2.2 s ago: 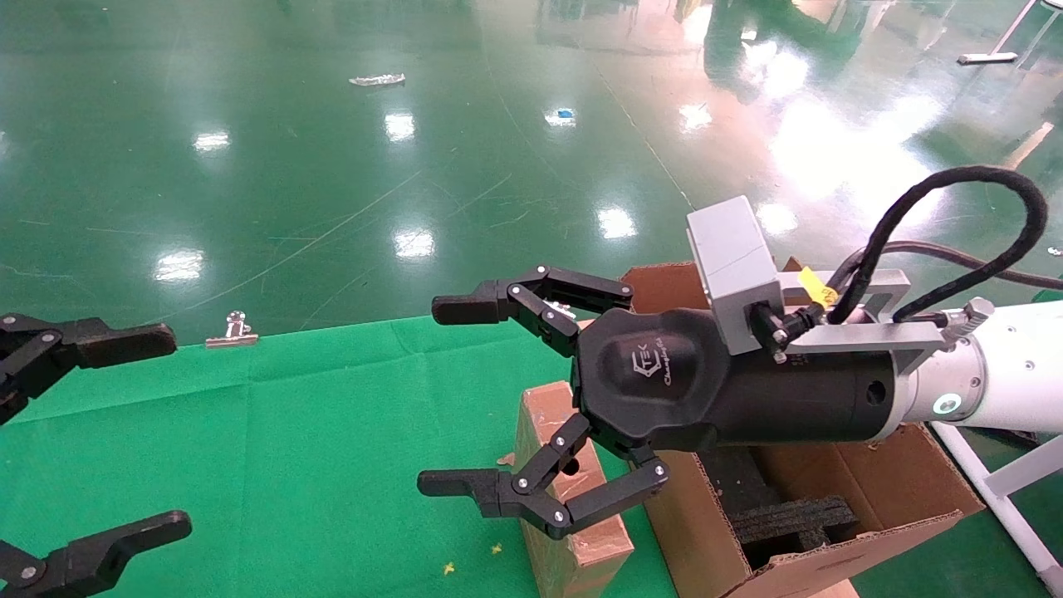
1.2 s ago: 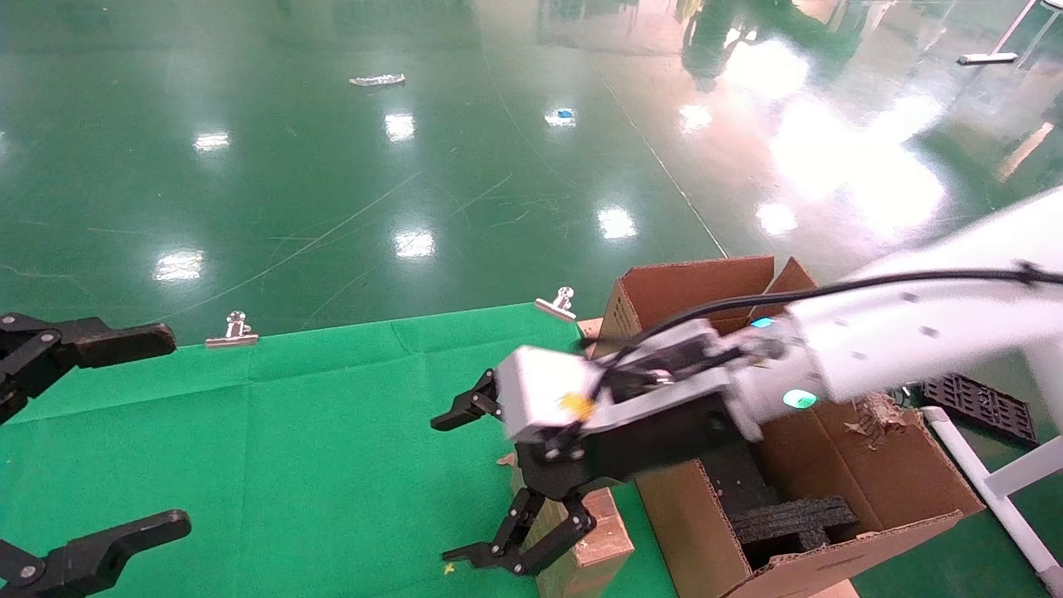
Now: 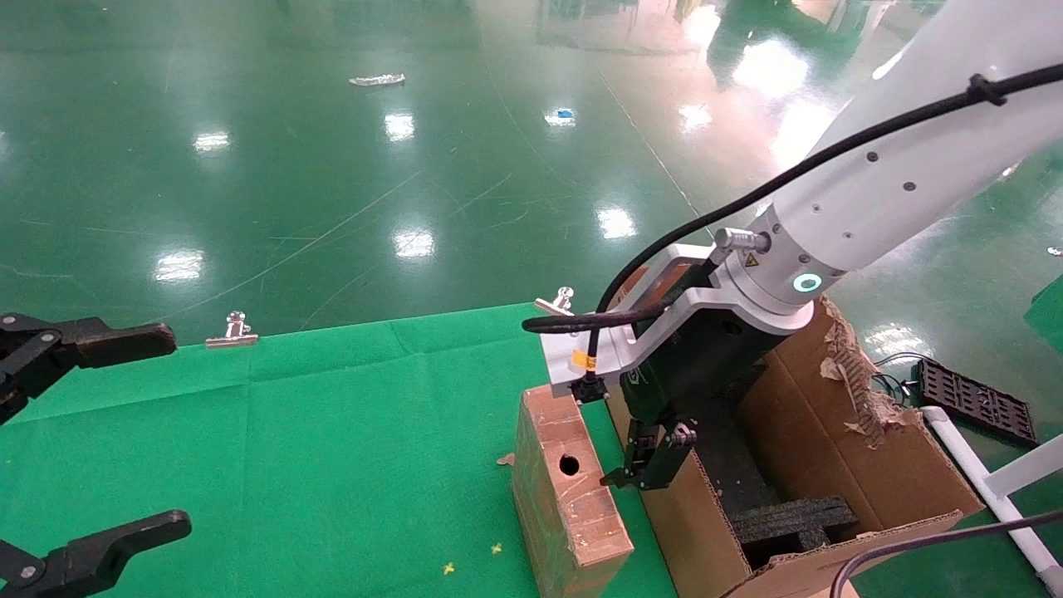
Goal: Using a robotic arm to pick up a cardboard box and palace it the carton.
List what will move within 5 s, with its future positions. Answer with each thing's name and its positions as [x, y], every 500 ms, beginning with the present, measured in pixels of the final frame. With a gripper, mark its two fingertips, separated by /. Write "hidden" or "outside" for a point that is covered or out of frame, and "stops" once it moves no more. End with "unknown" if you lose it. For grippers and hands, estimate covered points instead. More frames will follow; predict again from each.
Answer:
small brown cardboard box: [565, 497] [565, 497] [565, 497] [565, 497] [570, 497] [578, 494] [568, 285] [658, 286] [775, 352] [817, 390] [807, 410]
robot's left gripper: outside/[38, 420] outside/[38, 420] outside/[38, 420] outside/[38, 420] outside/[41, 422] [69, 572]/[62, 436] [90, 523]/[86, 466] [92, 500]/[92, 486] [92, 497]/[92, 488] [92, 509]/[90, 478] [81, 550]/[74, 448]
robot's right gripper: [599, 491]/[574, 410] [610, 502]/[596, 421] [573, 513]/[606, 452] [546, 520]/[585, 465] [557, 529]/[593, 476] [566, 518]/[590, 483] [572, 349]/[582, 338] [736, 224]/[747, 218] [814, 336]/[825, 333] [830, 388]/[842, 385] [806, 413]/[817, 410]

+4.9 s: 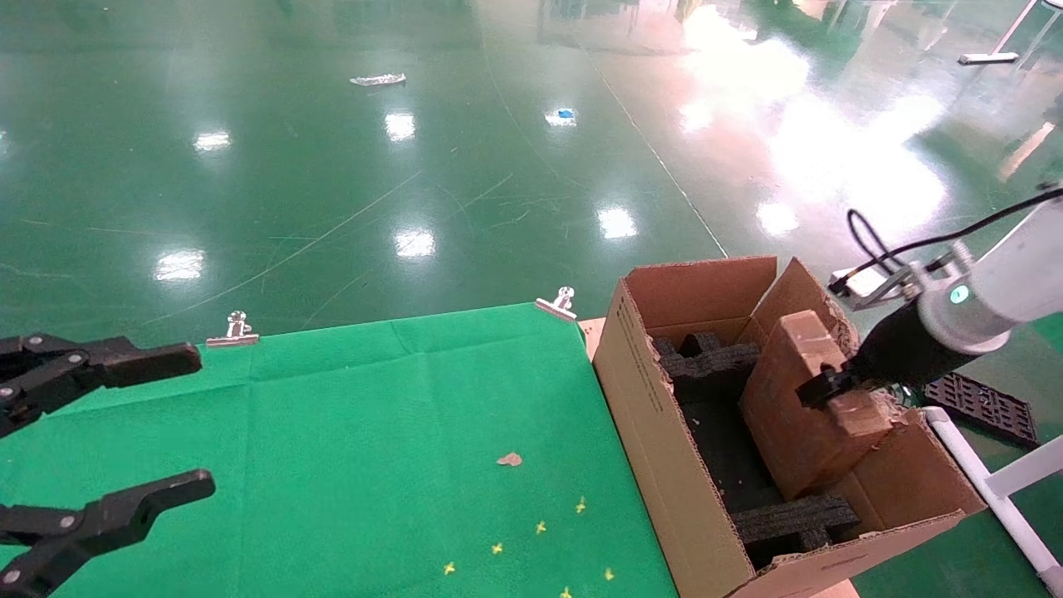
small brown cardboard box: [811, 405] [791, 427] [791, 431] [795, 435] [778, 442] [765, 445] stops
robot's left gripper: [85, 539]/[80, 455] [60, 588]/[53, 429] outside/[39, 421] stops
robot's right gripper: [813, 406]/[825, 403] [785, 439]/[794, 436] [791, 448]/[801, 445] [796, 446]/[814, 440] [787, 443]/[822, 431] [769, 326]/[818, 310] [772, 195]/[824, 173] [662, 222]/[703, 195] [551, 276]/[582, 237] [479, 336]/[502, 272] [446, 436]/[456, 324]

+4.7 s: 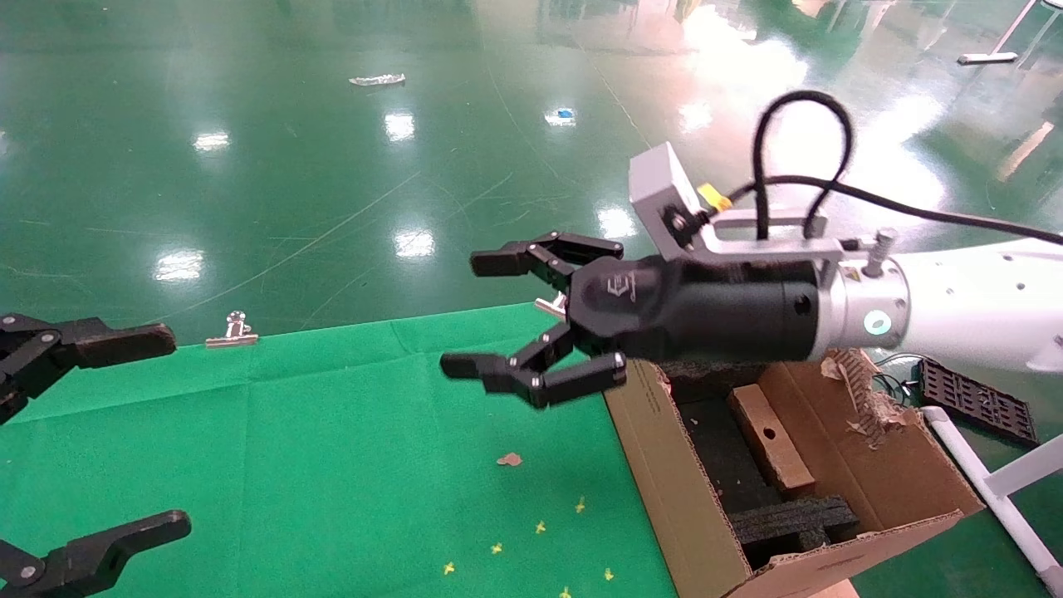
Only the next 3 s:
robot's right gripper: [461, 368]/[480, 289] [443, 481]/[448, 348] [443, 495]/[447, 355] [443, 486]/[448, 350] stops

